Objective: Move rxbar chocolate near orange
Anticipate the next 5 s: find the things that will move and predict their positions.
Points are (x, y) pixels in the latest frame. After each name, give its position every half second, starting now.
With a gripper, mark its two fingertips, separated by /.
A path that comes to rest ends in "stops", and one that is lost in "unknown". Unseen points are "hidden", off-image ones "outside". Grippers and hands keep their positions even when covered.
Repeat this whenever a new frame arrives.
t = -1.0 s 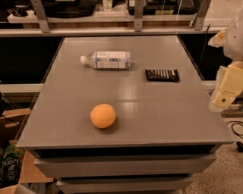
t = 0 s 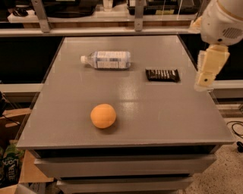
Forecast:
robot gripper: (200, 89)/(190, 30) (186, 79)/(173, 27) (179, 79)/(165, 29) (175, 80)/(161, 34) (172, 83)/(158, 42) (168, 86)/(155, 52) (164, 89)/(153, 64) (162, 86)/(154, 66) (160, 81)/(155, 70) (161, 80)/(155, 68) (159, 78)/(152, 63)

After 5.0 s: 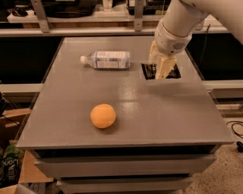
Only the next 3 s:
black rxbar chocolate bar: (161, 71) (158, 74) (152, 83) (144, 95) (140, 101) (138, 105) (136, 108)
robot gripper: (159, 78)/(152, 63) (157, 82)/(149, 67) (152, 91)/(141, 76) (146, 103)/(133, 89) (143, 109)/(127, 96) (142, 112)/(124, 99) (140, 116)/(120, 103)

